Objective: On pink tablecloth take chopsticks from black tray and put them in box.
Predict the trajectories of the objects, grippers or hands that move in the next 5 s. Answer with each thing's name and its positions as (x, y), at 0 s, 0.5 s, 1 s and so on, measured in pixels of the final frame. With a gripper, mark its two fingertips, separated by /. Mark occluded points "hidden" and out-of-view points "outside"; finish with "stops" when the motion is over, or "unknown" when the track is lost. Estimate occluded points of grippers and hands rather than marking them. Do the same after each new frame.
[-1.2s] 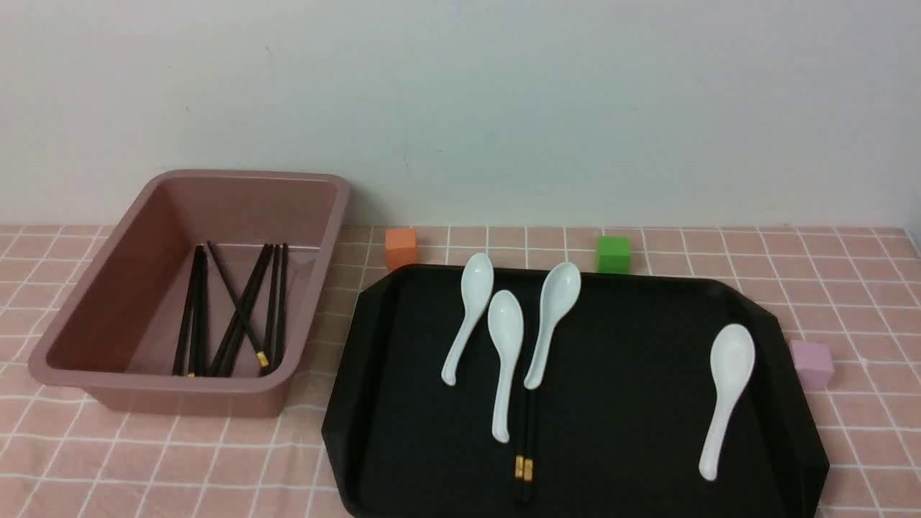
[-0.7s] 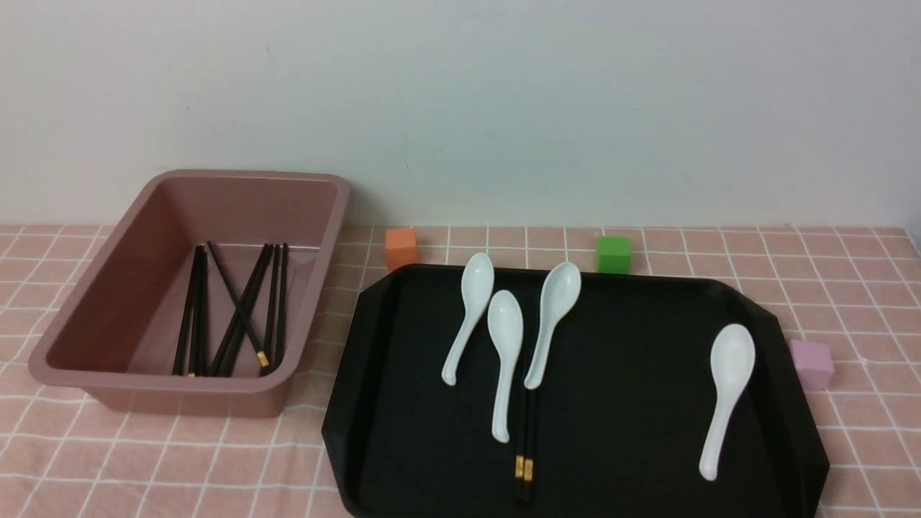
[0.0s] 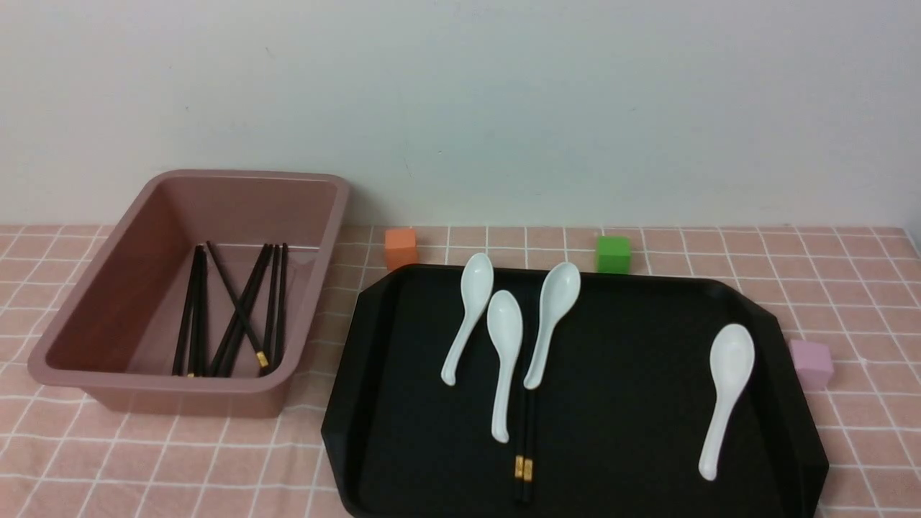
black chopsticks with gold bands: (528, 407) (528, 407) (528, 407) (528, 407) (528, 407) (528, 407) (527, 406) (558, 386) (415, 223) (308, 207) (230, 258)
white soup spoon: (505, 358) (505, 358) (505, 358) (505, 358) (505, 358) (506, 357) (479, 365) (468, 370) stops
robot's right gripper: outside outside (899, 425)/(900, 425) (610, 454)/(616, 453) (505, 451)/(554, 444) (508, 452)/(551, 445) (534, 457)/(550, 453) (568, 453)/(584, 448) (466, 284)/(485, 282) (215, 237)/(232, 231) (233, 255)/(264, 240)

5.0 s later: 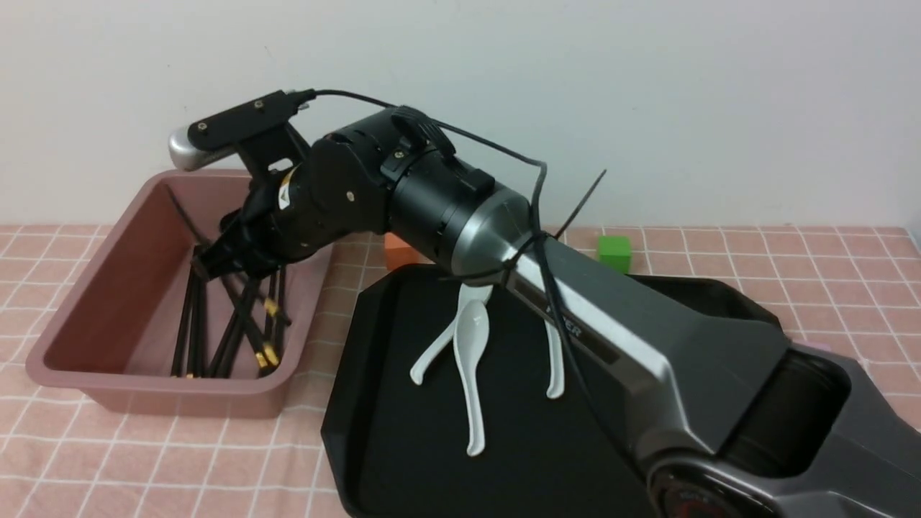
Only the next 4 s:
black chopsticks with gold bands: (230, 258) (224, 308) stops
robot's right gripper: (233, 255)/(264, 240) (297, 104)/(331, 91) (550, 179)/(552, 179) (656, 310)/(659, 308) (884, 398)/(888, 397) outside stops

